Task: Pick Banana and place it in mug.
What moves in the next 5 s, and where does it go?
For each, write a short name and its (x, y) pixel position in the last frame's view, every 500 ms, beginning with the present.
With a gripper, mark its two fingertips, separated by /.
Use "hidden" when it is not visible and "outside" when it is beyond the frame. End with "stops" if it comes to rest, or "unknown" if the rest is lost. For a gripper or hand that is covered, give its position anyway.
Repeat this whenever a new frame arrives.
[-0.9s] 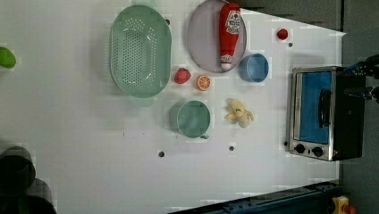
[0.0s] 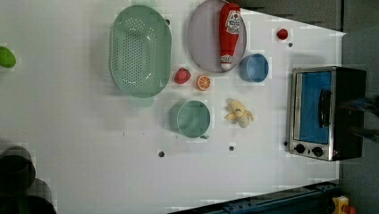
yellow plush peeled banana: (239, 114) (239, 114) (239, 113) (239, 113) (240, 111) (261, 120) (334, 105) (234, 129) (209, 133) (192, 116) (191, 116)
black two-finger gripper: (339, 105)/(349, 130) (275, 109)/(292, 123) (249, 111)/(266, 119) (237, 111)/(251, 116) (232, 109)/(243, 112) (253, 118)/(263, 121) (320, 101)/(334, 106) (224, 126)/(235, 130) (201, 128)/(212, 133) (193, 117)/(213, 133) (228, 111)/(249, 131)

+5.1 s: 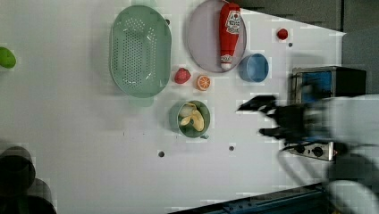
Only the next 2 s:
black two-finger gripper: (237, 110)/(259, 131) (299, 111)/(318, 135) (346, 111)/(364, 138) (348, 112)/(366, 139) (349, 112)/(367, 140)

